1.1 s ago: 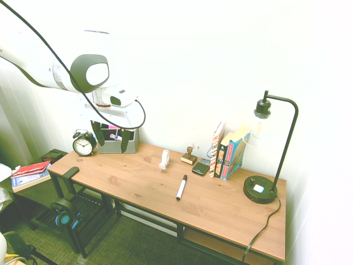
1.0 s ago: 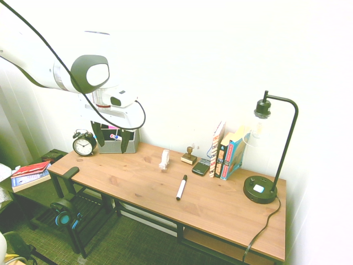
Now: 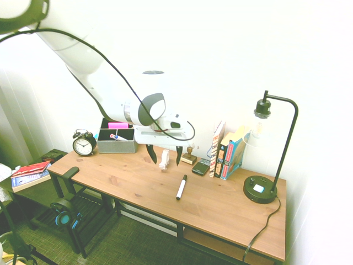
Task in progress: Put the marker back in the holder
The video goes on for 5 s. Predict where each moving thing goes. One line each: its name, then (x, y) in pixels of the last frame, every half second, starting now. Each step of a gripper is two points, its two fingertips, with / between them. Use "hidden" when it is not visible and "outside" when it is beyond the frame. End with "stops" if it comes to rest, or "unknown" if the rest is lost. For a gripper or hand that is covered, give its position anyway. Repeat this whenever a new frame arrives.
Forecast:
white marker with black cap: (181, 187) (181, 187) (181, 187) (182, 187) (182, 187) (168, 175) (107, 140) (72, 126) (72, 123) (82, 126) (91, 129)
robot gripper: (156, 164)/(177, 166) (172, 179)/(192, 183) (176, 188)/(196, 193) (177, 192)/(190, 194) (179, 192)/(185, 194) (164, 179)/(168, 181) (100, 141)/(104, 144) (65, 124)/(68, 129) (66, 120)/(68, 125) (76, 123)/(79, 128) (87, 127)/(90, 132)

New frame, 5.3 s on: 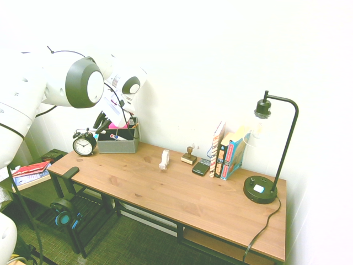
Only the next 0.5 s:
white marker with black cap: (96, 131) (101, 138)

